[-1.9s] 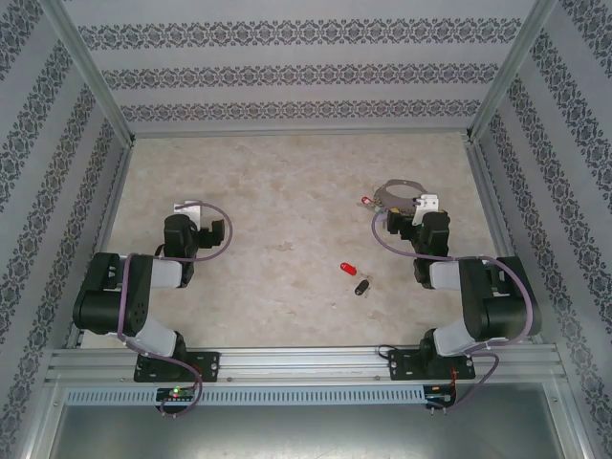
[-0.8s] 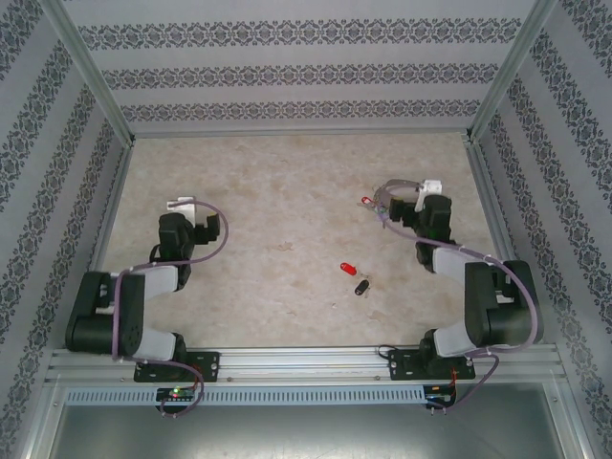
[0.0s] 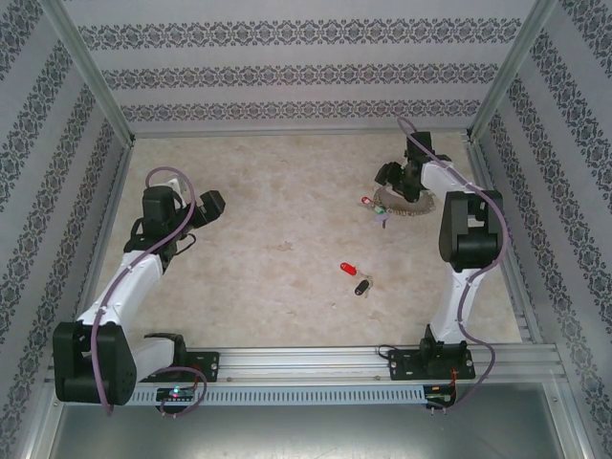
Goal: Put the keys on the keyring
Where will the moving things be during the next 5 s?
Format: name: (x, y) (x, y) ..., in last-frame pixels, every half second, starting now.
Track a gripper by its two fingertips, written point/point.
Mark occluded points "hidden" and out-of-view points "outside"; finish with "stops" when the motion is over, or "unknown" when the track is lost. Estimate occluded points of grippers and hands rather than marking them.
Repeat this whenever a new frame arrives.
large metal keyring plate with tagged keys: (404, 198) (404, 198) (394, 198) (361, 212) (312, 236) (274, 254) (274, 254) (272, 254) (269, 255) (271, 253) (274, 227)
robot's left gripper: (192, 210)/(219, 198) (196, 212)/(222, 200) (197, 214)/(223, 202) (197, 216)/(223, 204) (198, 217)/(224, 205) (230, 235)/(249, 226) (239, 249)/(256, 241) (244, 251)/(259, 243) (246, 250)/(259, 243) (246, 249)/(260, 242) (237, 223)/(259, 214)
robot's right gripper: (381, 182)/(398, 193) (375, 183)/(392, 193) (365, 186)/(383, 194) (319, 205)/(338, 209) (258, 263)/(276, 261) (295, 225)/(311, 228) (289, 236)/(303, 240) (282, 239)/(293, 242) (277, 241)/(286, 244) (280, 242)/(282, 243) (291, 219)/(292, 220)

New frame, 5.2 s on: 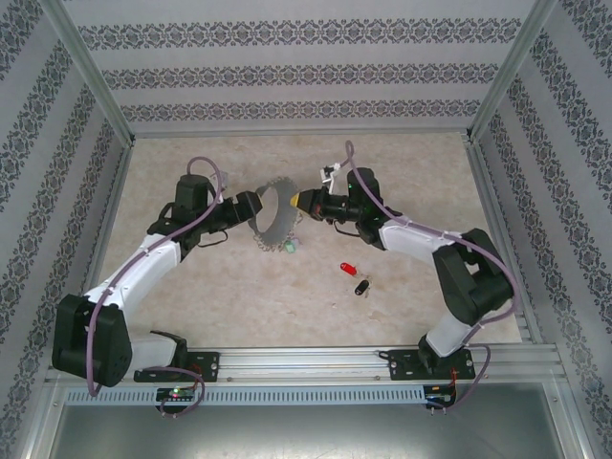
large metal keyring plate with tagged keys: (275, 213) (282, 191) (279, 193) (275, 196) (273, 199) (276, 203) (279, 206) (276, 201) (272, 196) (266, 191) (272, 196)
robot's left gripper: (242, 212)/(261, 203) (259, 177)/(264, 174) (263, 169)/(263, 169) (254, 166)/(254, 166) (262, 182)/(262, 182) (269, 189)/(269, 189) (268, 189)/(268, 189) (266, 189)/(266, 190) (264, 185)/(265, 186) (275, 181)/(275, 181) (277, 178)/(278, 178)
robot's right gripper: (292, 202)/(293, 202) (301, 179)/(302, 180) (304, 177)/(305, 179) (332, 178)/(339, 183) (327, 213)/(334, 206) (294, 244)/(297, 238) (287, 238)/(289, 234) (281, 233)/(285, 226) (289, 233)/(294, 226) (283, 233)/(287, 227) (288, 232)/(292, 227)

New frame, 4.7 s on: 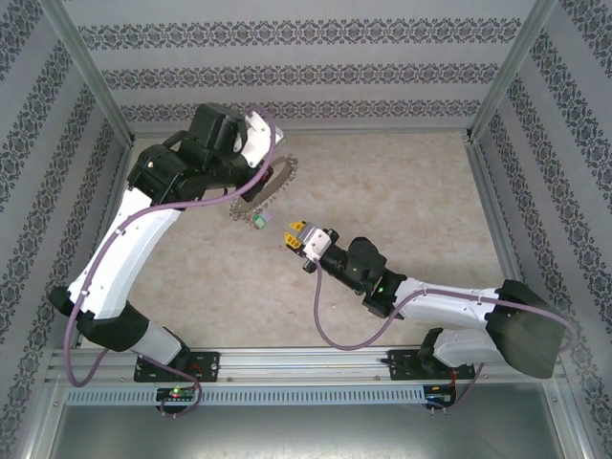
large metal keyring plate with tagged keys: (263, 188) (280, 202) (280, 204) (281, 205) (281, 206) (280, 207) (280, 208) (278, 208) (278, 207) (277, 216) (278, 235)
robot's left gripper: (269, 170)/(269, 170) (279, 181)/(280, 182) (279, 184)/(279, 184) (279, 185)/(279, 185) (279, 186)/(279, 187) (277, 186)/(278, 187) (278, 187)/(278, 187) (277, 189)/(278, 189) (272, 185)/(273, 186) (263, 201)/(271, 203) (239, 220)/(260, 221)
robot's right gripper: (286, 232)/(290, 226) (286, 235)/(290, 230) (282, 240)/(284, 236) (278, 237)/(280, 232) (277, 232)/(280, 227) (276, 234)/(280, 227) (276, 229)/(279, 224) (276, 227)/(277, 227) (281, 229)/(281, 228) (296, 238)/(296, 237) (296, 239)/(296, 238)

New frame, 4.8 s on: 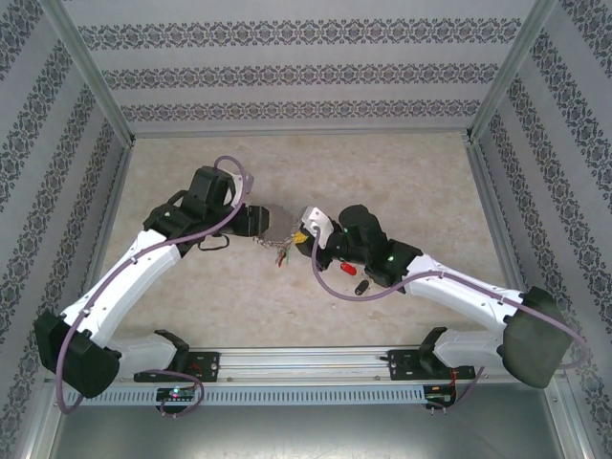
large metal keyring plate with tagged keys: (274, 227) (284, 249) (284, 264) (279, 275) (281, 282) (284, 275) (283, 266) (284, 265) (284, 265) (290, 263) (281, 267)
robot's left gripper: (249, 216)/(267, 218) (233, 218)/(255, 220) (225, 212)/(248, 216) (247, 238)/(263, 255) (247, 232)/(260, 247) (249, 229)/(263, 244) (261, 250)/(272, 265) (259, 252)/(270, 265) (253, 243)/(266, 255) (248, 224)/(262, 238) (244, 221)/(259, 234)
robot's right gripper: (295, 239)/(295, 239) (298, 241)/(299, 240) (298, 253)/(298, 253) (282, 266)/(282, 266) (293, 277)/(293, 277) (295, 273)/(296, 272) (290, 272)/(290, 272) (289, 285)/(290, 284) (294, 283)/(294, 283) (299, 266)/(300, 266) (294, 283)/(294, 282)

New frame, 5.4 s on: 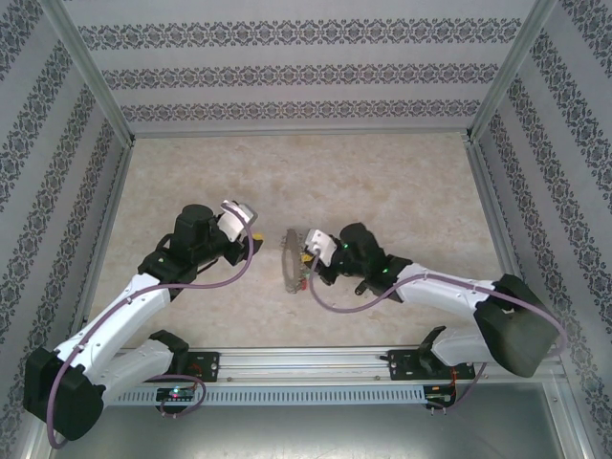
robot's left gripper: (247, 221)/(261, 236) (274, 227)/(279, 243) (284, 239)/(287, 257) (288, 244)/(290, 258) (289, 247)/(290, 257) (291, 249)/(291, 259) (290, 250)/(291, 258) (289, 254)/(289, 254) (290, 252)/(290, 256) (290, 253)/(290, 254) (292, 250)/(292, 250)
robot's right gripper: (302, 258)/(303, 257) (300, 254)/(300, 253) (298, 255)/(298, 255) (297, 257)/(297, 256) (296, 256)/(296, 255) (293, 255)/(293, 255) (293, 255)/(293, 254) (293, 254)/(293, 254) (293, 253)/(293, 253) (293, 253)/(293, 253) (303, 247)/(305, 237)

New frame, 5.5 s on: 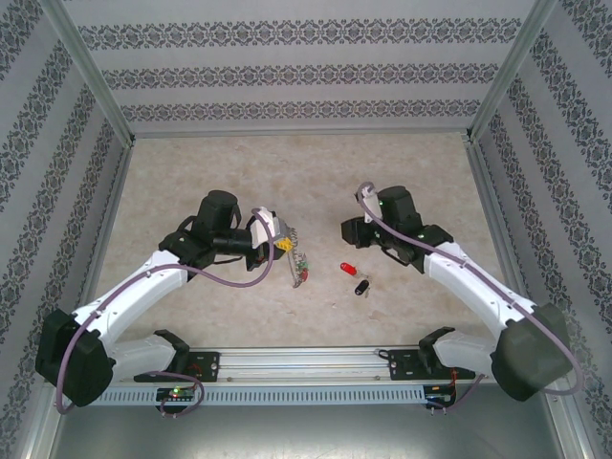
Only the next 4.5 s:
key with red tag: (354, 272) (354, 272) (354, 272) (354, 272) (354, 272) (354, 273) (354, 273) (354, 273) (339, 251) (338, 273)
robot's right gripper: (342, 228)/(349, 227) (357, 262)/(366, 262) (353, 264)/(359, 264) (353, 266)/(358, 266) (353, 266)/(358, 266) (352, 268)/(358, 268) (354, 268)/(358, 268) (356, 269)/(357, 269) (344, 245)/(344, 245) (333, 265)/(334, 265)

